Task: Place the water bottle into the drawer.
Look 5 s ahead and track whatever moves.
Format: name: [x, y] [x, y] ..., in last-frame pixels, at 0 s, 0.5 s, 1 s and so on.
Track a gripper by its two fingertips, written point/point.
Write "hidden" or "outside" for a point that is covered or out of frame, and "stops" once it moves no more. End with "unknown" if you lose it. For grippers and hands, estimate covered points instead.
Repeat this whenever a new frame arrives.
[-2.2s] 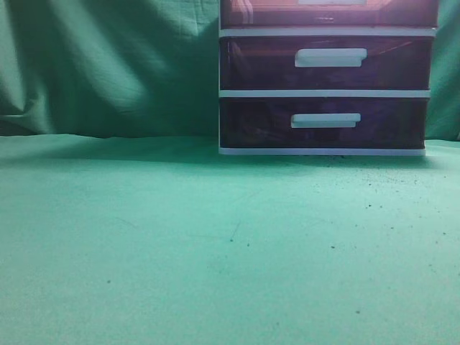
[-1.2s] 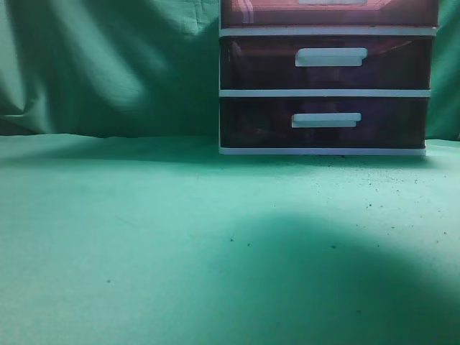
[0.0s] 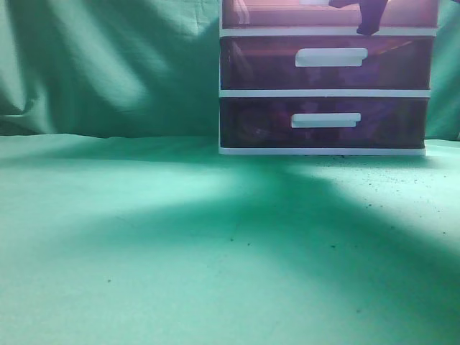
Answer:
translucent purple drawer with white handle: [329, 11] [332, 9] [336, 8] stops
clear water bottle: hidden hidden hidden hidden hidden hidden hidden [251, 5] [262, 6] [281, 8] [305, 7]
right gripper: [331, 4]/[364, 33] [372, 6]/[393, 22] [408, 8]/[421, 14] [425, 8]/[439, 14] [425, 8]/[440, 13] [429, 10]/[444, 17] [432, 14]/[448, 20] [433, 15]/[449, 21] [433, 15]/[449, 21] [429, 13]/[445, 19] [417, 8]/[434, 14]

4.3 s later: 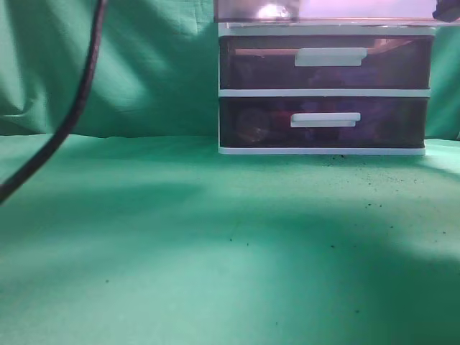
translucent purple drawer with white handle: [337, 9] [336, 9] [336, 8] [332, 9] [327, 11] stops
clear water bottle: [271, 8] [294, 7] [318, 6] [322, 10] [315, 16] stops
right gripper: [433, 15]/[449, 21] [422, 10]/[439, 16] [411, 6]/[428, 12] [377, 3]/[401, 18] [328, 3]/[362, 30] [328, 24]/[357, 26] [328, 17]/[357, 13] outside outside outside outside

